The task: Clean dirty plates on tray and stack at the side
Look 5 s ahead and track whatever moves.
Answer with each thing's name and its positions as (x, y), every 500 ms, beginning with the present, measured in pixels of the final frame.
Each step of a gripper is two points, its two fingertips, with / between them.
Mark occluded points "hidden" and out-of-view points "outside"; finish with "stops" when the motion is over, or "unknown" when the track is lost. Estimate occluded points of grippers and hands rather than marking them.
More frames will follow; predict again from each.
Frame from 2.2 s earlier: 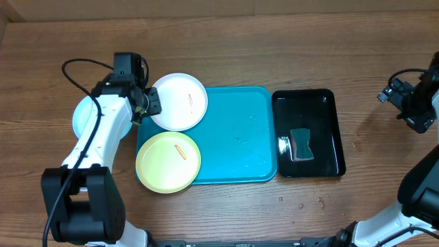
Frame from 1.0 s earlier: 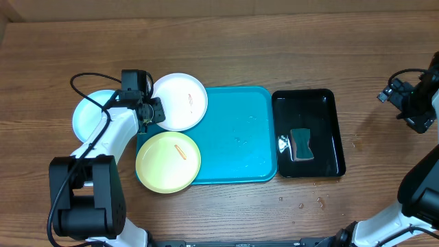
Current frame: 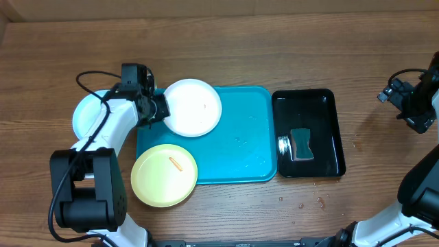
white plate: (192, 108) (215, 121) (223, 128) (223, 128) (226, 128) (236, 130) stops
robot's left gripper: (163, 112)/(163, 112) (190, 128)/(193, 128) (188, 124)/(203, 121) (193, 110)/(206, 111) (198, 117)/(199, 117) (207, 135)/(214, 134) (201, 137)/(210, 135) (193, 127)/(204, 125) (193, 129)/(207, 125) (194, 130)/(210, 126) (195, 131)/(212, 128)
robot's right gripper: (381, 101)/(408, 123) (380, 101)/(408, 123) (380, 101)/(408, 123) (380, 101)/(408, 123) (380, 101)/(408, 123) (380, 101)/(408, 123) (380, 101)/(408, 123) (380, 101)/(408, 123) (380, 90)/(405, 113) (342, 115)/(354, 129) (306, 135)/(327, 140)

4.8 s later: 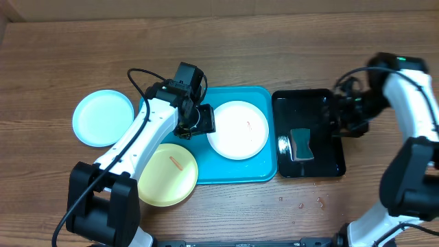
robot's left gripper: (197, 131)/(214, 128) (193, 132)/(210, 129) (193, 132)/(210, 129) (190, 131)/(207, 128) (189, 133)/(207, 130) (189, 132)/(207, 129) (190, 131)/(206, 128) (202, 131)/(216, 130) (201, 131)/(211, 131) (204, 133)/(209, 133) (207, 130)/(207, 130)
robot's right gripper: (314, 126)/(332, 135) (302, 139)/(322, 141) (292, 146)/(308, 146) (295, 143)/(306, 143) (296, 146)/(307, 146) (299, 147)/(304, 147) (298, 146)/(305, 147) (296, 146)/(307, 147) stops

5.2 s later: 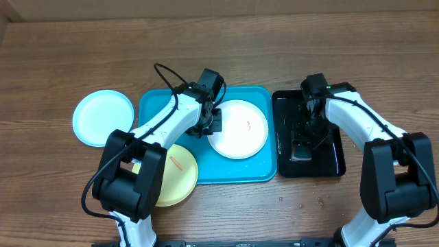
green sponge: (301, 145) (301, 145) (306, 127) (308, 130) (310, 133) (311, 132) (311, 132) (288, 123) (266, 114) (260, 118) (255, 122)
robot's right gripper: (295, 146)/(310, 147) (299, 148)/(303, 148) (305, 122)/(306, 122) (309, 131)/(309, 131) (310, 133)/(310, 133) (310, 132)/(310, 132) (310, 132)/(310, 132) (305, 111)/(305, 111) (265, 114)/(265, 114) (258, 123)/(258, 123) (255, 123)/(255, 123)

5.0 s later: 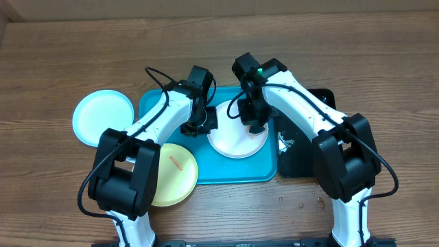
white plate: (237, 128) (237, 129) (236, 131) (237, 128) (237, 128) (237, 128) (237, 128) (237, 128) (238, 128) (239, 128) (233, 119)
green sponge: (255, 121) (256, 125) (248, 136) (236, 121) (280, 115) (317, 128) (318, 133) stops
robot's right gripper: (255, 123)/(255, 123) (256, 129)/(256, 129) (244, 140)/(244, 140) (234, 124)/(234, 124) (282, 117)/(282, 117) (318, 127)/(318, 127) (317, 133)/(317, 133) (311, 132)/(323, 132) (338, 108)/(357, 113) (366, 107)/(397, 124) (368, 99)/(399, 116)

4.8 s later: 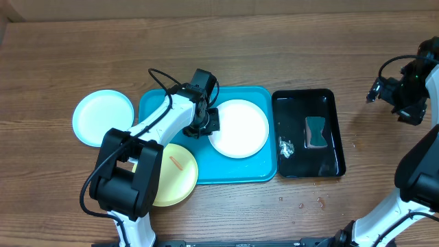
white plate: (238, 128) (224, 99) (258, 82) (285, 80) (302, 77) (303, 74) (303, 70) (313, 106) (271, 94) (185, 94) (93, 102)
robot's left gripper: (209, 131)/(209, 131) (195, 101)/(195, 101) (237, 86)/(237, 86) (268, 88)/(268, 89) (283, 71)/(283, 71) (290, 59)/(290, 59) (289, 60)/(289, 60) (290, 94)/(290, 94) (247, 88)/(247, 88) (120, 93)/(120, 93) (65, 120)/(65, 120)

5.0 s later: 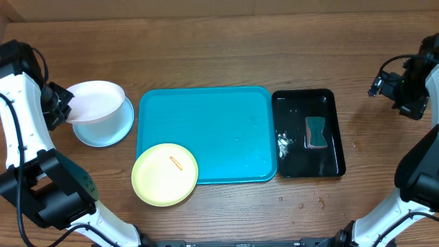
white plate: (93, 102) (94, 110) (99, 116) (102, 118) stops
yellow plate: (165, 175) (165, 175) (165, 175) (165, 175) (165, 175) (165, 175) (165, 175) (165, 175) (165, 175) (167, 171) (173, 163)
robot's left gripper: (65, 120)/(65, 120) (66, 129)/(66, 129) (64, 132)/(76, 118) (81, 134)/(93, 121) (96, 130)/(111, 118) (127, 158)/(143, 151) (132, 180)/(147, 170) (127, 184)/(140, 173) (132, 192)/(142, 183) (138, 191)/(140, 189) (147, 183)/(147, 183)

